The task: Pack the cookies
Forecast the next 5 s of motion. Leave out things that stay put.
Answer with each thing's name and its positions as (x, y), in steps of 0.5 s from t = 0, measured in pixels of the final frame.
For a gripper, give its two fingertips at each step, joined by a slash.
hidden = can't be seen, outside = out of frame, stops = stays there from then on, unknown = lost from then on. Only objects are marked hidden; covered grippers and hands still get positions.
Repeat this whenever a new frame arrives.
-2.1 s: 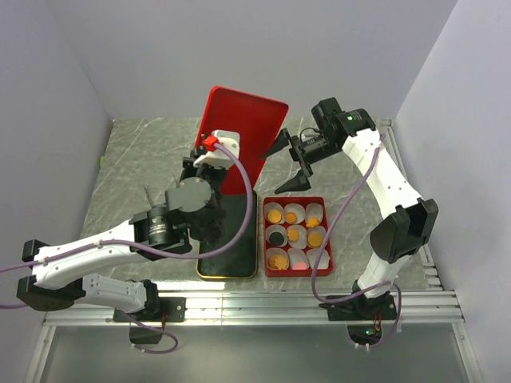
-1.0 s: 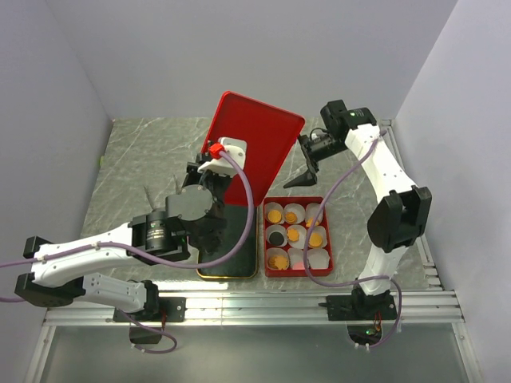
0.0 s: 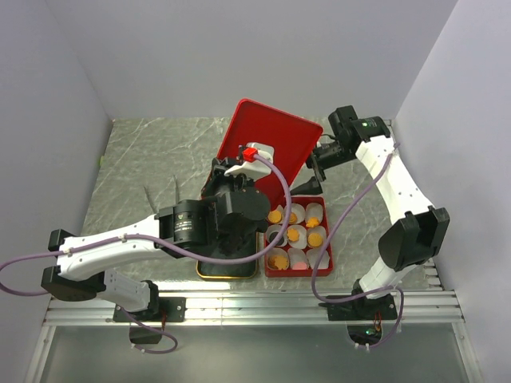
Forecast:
red box lid: (265, 154) (267, 155) (287, 149) (331, 127) (331, 151) (332, 169) (328, 197) (347, 206) (353, 213) (350, 210) (342, 203)
red box of cookies: (297, 236) (297, 236) (297, 236) (297, 236) (297, 236) (297, 236) (297, 236) (297, 236) (297, 236) (290, 231) (273, 222)
black gold-rimmed tray: (228, 234) (228, 234) (228, 234) (228, 234) (228, 234) (228, 234) (228, 234) (228, 234) (228, 234) (221, 232) (204, 229)
robot's left gripper: (218, 160)/(218, 160) (220, 161)/(220, 161) (235, 170)/(239, 172) (255, 177)/(265, 182) (243, 160)/(282, 179) (196, 158)/(245, 167) (248, 197)/(275, 215) (249, 219)/(275, 229) (262, 230)/(276, 235) (262, 225)/(262, 225) (234, 204)/(234, 204)
robot's right gripper: (273, 162)/(285, 194) (278, 161)/(278, 163) (291, 146)/(291, 149) (345, 126)/(344, 128) (350, 143)/(350, 146) (353, 159)/(354, 162) (346, 185)/(347, 187) (372, 195)/(374, 197) (371, 202)/(373, 204) (372, 197)/(374, 199) (369, 190)/(371, 192)

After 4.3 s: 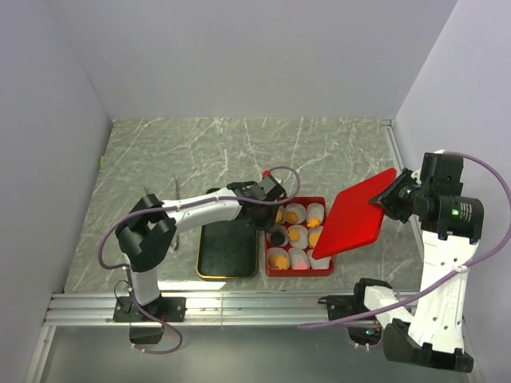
red box lid: (354, 214) (346, 206) (338, 199) (324, 191) (297, 196) (282, 199) (272, 201) (264, 203) (258, 206) stops
red box of cookies: (298, 236) (281, 226) (264, 216) (254, 209) stops
black gold-rimmed tray: (228, 234) (212, 231) (196, 228) (183, 225) stops
metal tongs: (167, 215) hidden hidden hidden (146, 213) stops
robot's left gripper: (262, 229)/(271, 231) (254, 220)/(254, 220) (219, 197)/(219, 197) (225, 201)/(226, 201) (219, 196)/(241, 192) (215, 211)/(233, 200) (227, 211)/(241, 201) (222, 216)/(237, 207) (224, 221)/(239, 212) stops
robot's right gripper: (372, 201)/(374, 203) (370, 195)/(372, 197) (367, 186)/(369, 188) (338, 174)/(340, 176) (308, 180)/(309, 182) (296, 188)/(297, 189) (290, 185)/(291, 186) (279, 193)/(280, 194) (274, 197)/(274, 199) (269, 196)/(274, 205) (275, 199)/(286, 208)

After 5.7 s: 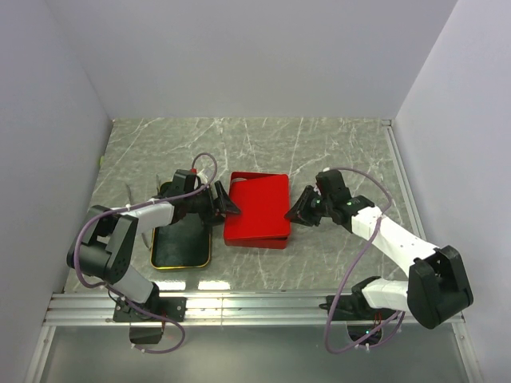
robot's left gripper: (226, 220)/(240, 212) (225, 218)/(239, 210) (225, 215)/(239, 206) (222, 213)/(237, 204) (222, 214)/(238, 205) (222, 217)/(238, 208) (224, 219)/(239, 210) (222, 219)/(239, 209) (210, 204)/(230, 194) (199, 209)/(219, 198) (186, 199)/(209, 187)
robot's right gripper: (286, 216)/(289, 219) (286, 222)/(288, 224) (286, 228)/(288, 229) (283, 224)/(284, 225) (284, 221)/(284, 221) (284, 219)/(284, 219) (282, 216)/(287, 218) (293, 205)/(304, 210) (291, 173)/(291, 173) (281, 177)/(281, 177) (285, 160)/(285, 160)

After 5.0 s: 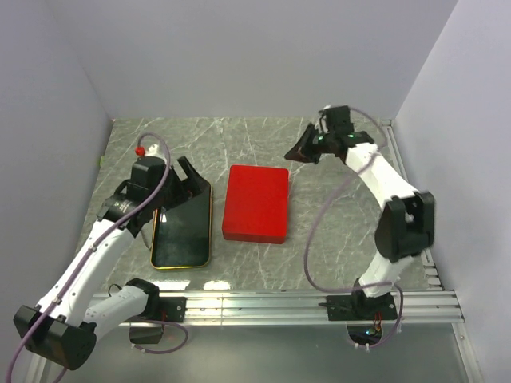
robot's left gripper: (185, 196)/(208, 184) (139, 189)/(165, 172) (133, 211)/(159, 196) (134, 212)/(159, 199) (139, 185)/(165, 176) (144, 186)/(169, 181) stops
robot's right gripper: (286, 156)/(286, 157) (303, 166)/(313, 171) (319, 193)/(333, 197) (324, 204)/(339, 207) (326, 199)/(350, 204) (337, 177)/(365, 183) (341, 192)/(367, 196) (350, 180)/(374, 188) (343, 185)/(368, 190) (337, 183)/(362, 186) (337, 183)/(362, 186)

